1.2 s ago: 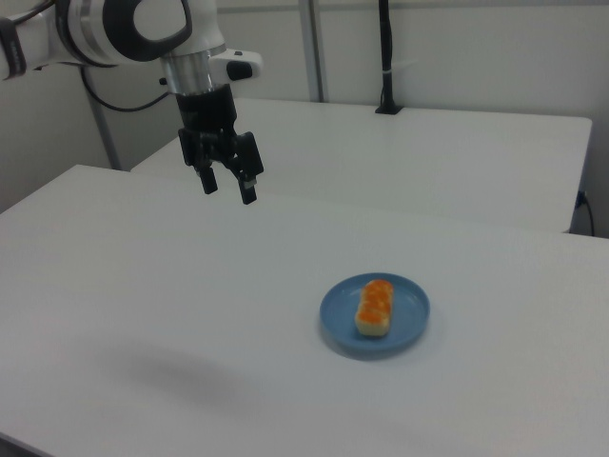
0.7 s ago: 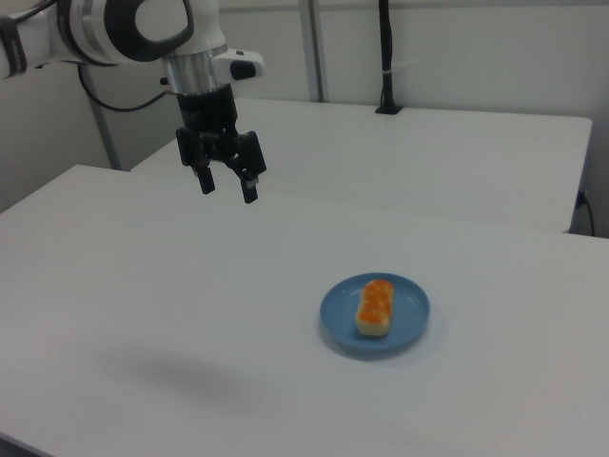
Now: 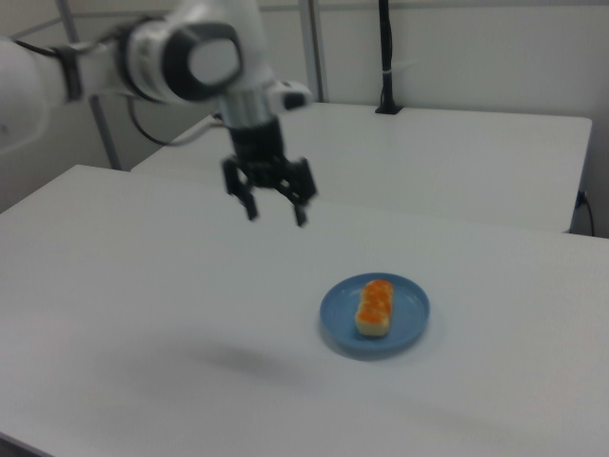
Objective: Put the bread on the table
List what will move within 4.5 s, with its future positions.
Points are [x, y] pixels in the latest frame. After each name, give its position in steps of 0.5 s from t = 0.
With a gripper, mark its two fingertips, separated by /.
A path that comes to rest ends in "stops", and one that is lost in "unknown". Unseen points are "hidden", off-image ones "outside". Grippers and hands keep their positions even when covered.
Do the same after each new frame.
bread roll: [375, 308] [375, 308] [375, 305] [359, 289] [321, 255] [218, 233] [139, 232] [122, 243] [120, 250] [118, 254]
gripper: [300, 223]/[255, 219] [369, 291]/[325, 283] [404, 310]/[360, 303] [392, 310]/[358, 304] [363, 271]/[339, 267] [223, 235]/[203, 230] [144, 232]/[125, 227] [131, 258]/[103, 252] [131, 225]/[102, 218] [216, 188]/[180, 181]

